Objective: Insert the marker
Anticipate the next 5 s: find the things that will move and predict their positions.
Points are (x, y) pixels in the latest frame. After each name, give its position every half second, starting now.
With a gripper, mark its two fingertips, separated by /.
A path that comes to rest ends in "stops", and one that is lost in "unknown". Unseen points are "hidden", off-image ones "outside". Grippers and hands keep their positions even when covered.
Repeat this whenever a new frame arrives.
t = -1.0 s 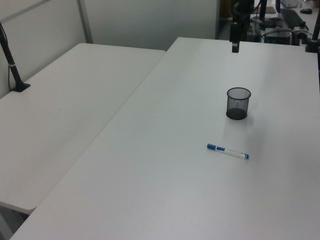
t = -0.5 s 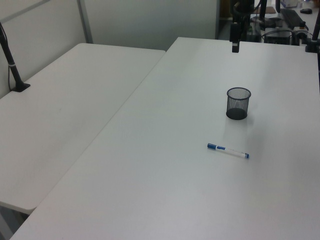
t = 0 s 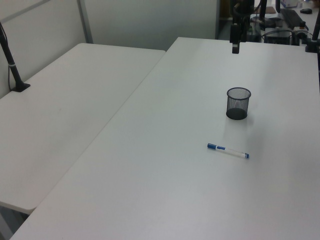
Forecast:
blue and white marker: (228, 151) (228, 151) (228, 151) (228, 151) (228, 151) (228, 150) (222, 135) (217, 99) (227, 79) (233, 82) (235, 94)
gripper: (243, 43)/(236, 53) (245, 61)/(240, 73) (238, 88)/(235, 101) (231, 114)/(228, 128) (224, 131)/(221, 143) (219, 144)/(216, 152) (212, 142)/(211, 145) (204, 93)/(202, 94) (221, 71)/(219, 73) (226, 78)/(224, 80) (225, 81)/(222, 84)

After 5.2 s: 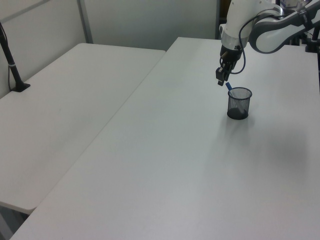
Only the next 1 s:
gripper: (225, 80)/(221, 84) (221, 71)/(213, 79) (226, 52)/(218, 61)

